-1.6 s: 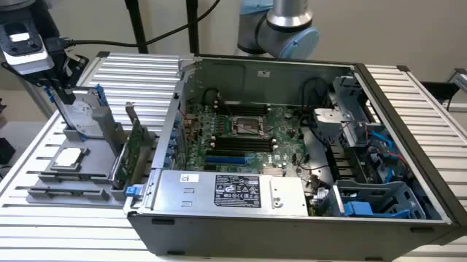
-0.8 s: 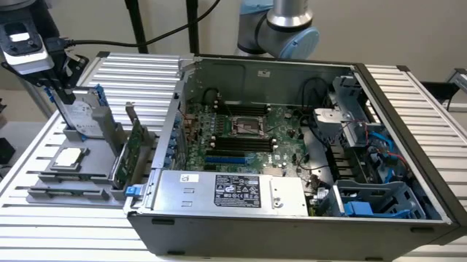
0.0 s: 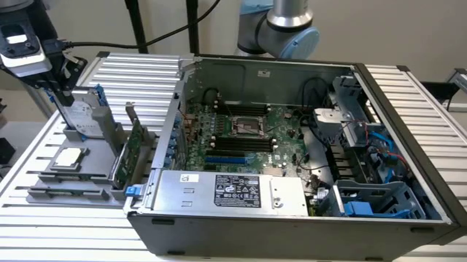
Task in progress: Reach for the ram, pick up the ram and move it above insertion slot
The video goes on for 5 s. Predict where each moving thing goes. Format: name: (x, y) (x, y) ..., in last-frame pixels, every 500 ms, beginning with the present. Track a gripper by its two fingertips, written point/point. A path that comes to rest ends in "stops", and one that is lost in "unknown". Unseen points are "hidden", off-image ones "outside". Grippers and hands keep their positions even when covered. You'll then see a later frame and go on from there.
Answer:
black robot gripper: (66, 105)/(71, 103) (59, 114)/(64, 112) (52, 123)/(57, 121) (45, 132)/(49, 130) (38, 142)/(42, 139) (36, 143)/(41, 140) stops

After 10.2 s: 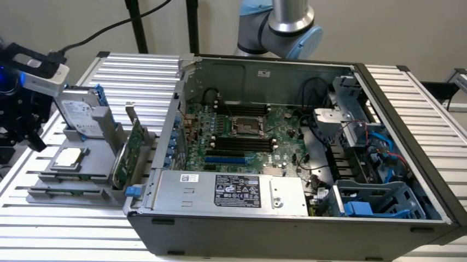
black robot gripper: (39, 151)/(45, 148) (40, 151)/(45, 148) (41, 152)/(45, 148) (42, 152)/(46, 148) (43, 153)/(46, 148) (44, 154)/(48, 148) (46, 155)/(51, 148) (47, 159)/(53, 150) (48, 163)/(56, 152) (49, 167)/(58, 153) (52, 172)/(60, 157)

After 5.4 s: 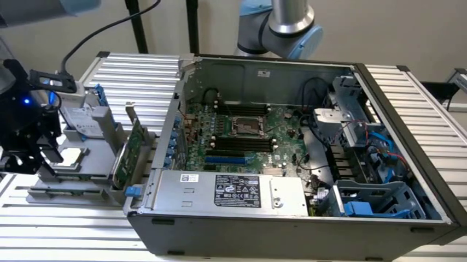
black robot gripper: (53, 175)/(61, 161) (56, 179)/(64, 165) (58, 183)/(66, 168) (60, 185)/(68, 171) (62, 187)/(70, 173) (65, 190)/(72, 176) (68, 192)/(74, 178) (70, 195)/(76, 181) (72, 197)/(78, 183) stops

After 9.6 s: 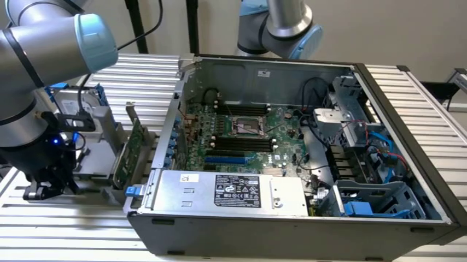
green RAM stick: (68, 192) (64, 188) (60, 184) (54, 178) (49, 172) (46, 164) (46, 156) (49, 147) (54, 138) (60, 128) (69, 121)
black robot gripper: (75, 194)/(77, 190) (72, 190)/(75, 186) (68, 185)/(71, 182) (63, 179)/(65, 176) (59, 172)/(61, 169) (57, 165)/(59, 162) (57, 157)/(60, 153) (59, 149)/(62, 145) (65, 139)/(67, 135) (73, 129)/(75, 125) (81, 122)/(83, 118)

